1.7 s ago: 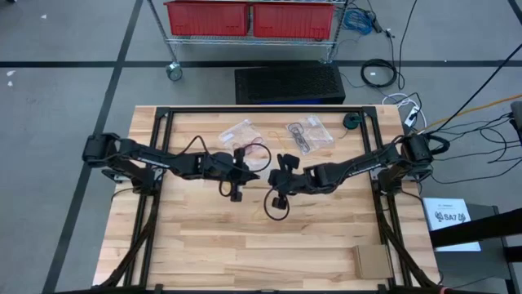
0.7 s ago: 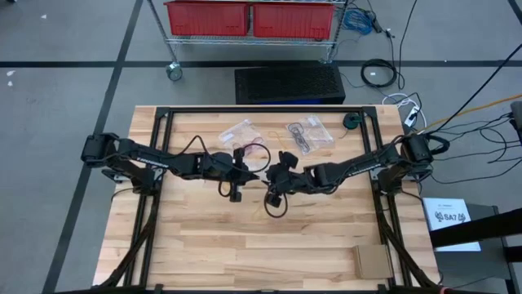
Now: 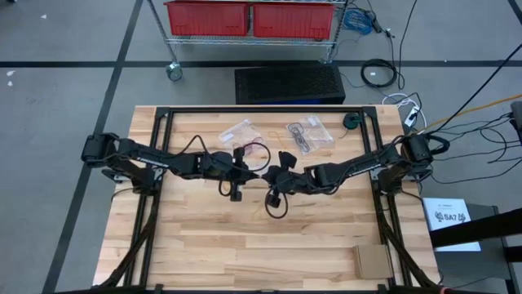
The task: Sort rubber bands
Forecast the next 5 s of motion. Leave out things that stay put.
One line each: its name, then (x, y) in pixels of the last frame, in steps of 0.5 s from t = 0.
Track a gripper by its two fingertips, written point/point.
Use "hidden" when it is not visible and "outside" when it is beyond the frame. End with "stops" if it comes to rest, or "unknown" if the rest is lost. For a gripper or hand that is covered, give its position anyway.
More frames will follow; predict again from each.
robot's right gripper: (262, 175)/(263, 175) (271, 181)/(271, 181) (264, 183)/(265, 180) (261, 178)/(264, 170) (261, 176)/(262, 176) (271, 183)/(272, 183) (281, 192)/(281, 191) (285, 195)/(286, 193) (274, 190)/(275, 184) (267, 182)/(267, 182) (268, 177)/(268, 177)

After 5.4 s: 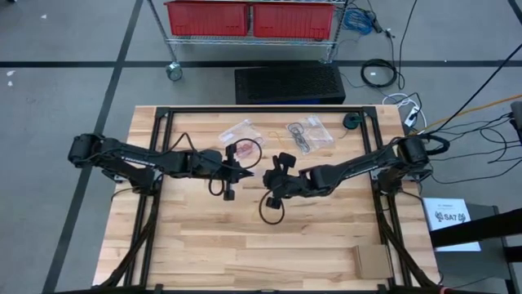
clear plastic zip bag: (262, 176) (262, 176) (261, 176) (260, 179) (258, 184) (258, 188) (256, 188) (256, 188) (256, 189) (257, 189) (261, 185)
robot's left gripper: (253, 174)/(253, 174) (253, 175)/(253, 175) (253, 175)/(253, 175) (253, 178)/(253, 178) (253, 182)/(253, 182) (258, 185)/(258, 185) (257, 182)/(257, 182) (257, 182)/(257, 182) (257, 183)/(257, 183) (256, 182)/(256, 182) (255, 176)/(255, 176)
robot's right gripper: (264, 177)/(264, 177) (267, 168)/(267, 168) (257, 179)/(257, 179) (252, 177)/(252, 177) (256, 179)/(256, 179) (250, 186)/(251, 183) (249, 194)/(252, 184) (248, 191)/(251, 181) (246, 190)/(247, 187) (247, 197)/(249, 188) (255, 193)/(259, 181)

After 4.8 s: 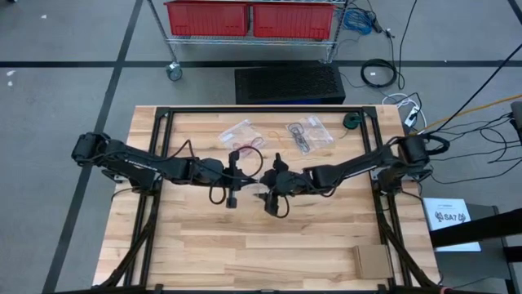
clear plastic zip bag: (259, 188) (263, 181) (260, 180) (256, 178) stops
yellow rubber band: (278, 143) (278, 143) (278, 143) (278, 143) (278, 143) (280, 148) (287, 170) hidden hidden hidden hidden
robot's left gripper: (256, 182)/(256, 182) (253, 175)/(253, 175) (252, 175)/(252, 175) (238, 172)/(238, 172) stops
robot's right gripper: (254, 194)/(257, 182) (265, 192)/(269, 180) (287, 173)/(295, 163) (283, 157)/(291, 149) (282, 150)/(290, 146) (285, 155)/(285, 155) (298, 186)/(298, 186) (298, 187)/(298, 187) (293, 183)/(293, 183) (296, 199)/(296, 199) (288, 185)/(287, 183)

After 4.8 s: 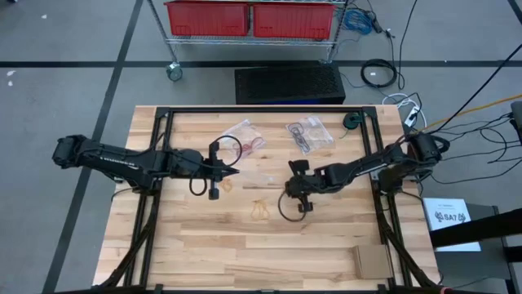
robot's right gripper: (290, 188)/(290, 188) (286, 184)/(287, 175) (285, 175)/(285, 166) (282, 169)/(282, 168) (290, 175)/(290, 175) (300, 184)/(300, 182) (291, 186)/(294, 177) (288, 191)/(293, 182) (289, 196)/(293, 187) (291, 192)/(291, 192) (285, 197)/(285, 197)

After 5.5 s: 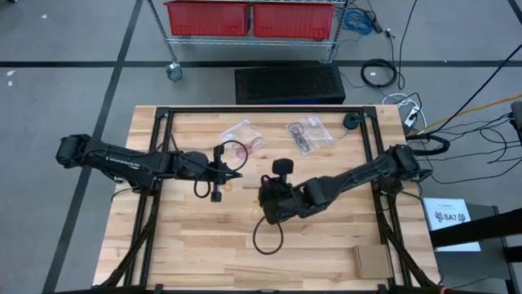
yellow rubber band: (259, 200) (260, 181) (260, 172) (258, 175) (255, 179) (254, 181) hidden hidden hidden hidden (268, 198)
robot's right gripper: (265, 182)/(265, 182) (262, 166)/(262, 166) (263, 166)/(263, 166) (263, 167)/(263, 167) (261, 168)/(261, 168) (261, 173)/(261, 173) (257, 177)/(257, 177) (251, 182)/(251, 182) (249, 182)/(249, 181) (253, 187)/(253, 179) (272, 194)/(273, 186)

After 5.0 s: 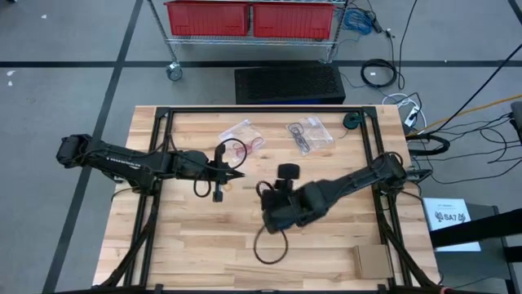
clear plastic zip bag: (259, 180) (259, 180) (259, 180) (259, 180) (259, 180) (259, 180) (259, 180) (261, 176) (267, 167) stops
robot's left gripper: (244, 175)/(244, 175) (244, 175)/(244, 175) (244, 174)/(244, 174) (244, 173)/(244, 174) (244, 174)/(244, 174) (244, 175)/(244, 175) (244, 175)/(244, 175) (244, 170)/(244, 170) (252, 163)/(252, 163) stops
robot's right gripper: (272, 194)/(273, 186) (293, 196)/(293, 196) (281, 204)/(283, 200) (268, 196)/(277, 185) (263, 198)/(264, 197) (261, 203)/(261, 202) (266, 202)/(271, 194) (299, 197)/(306, 186) (291, 195)/(293, 192) (281, 181)/(284, 177) (275, 181)/(281, 174)

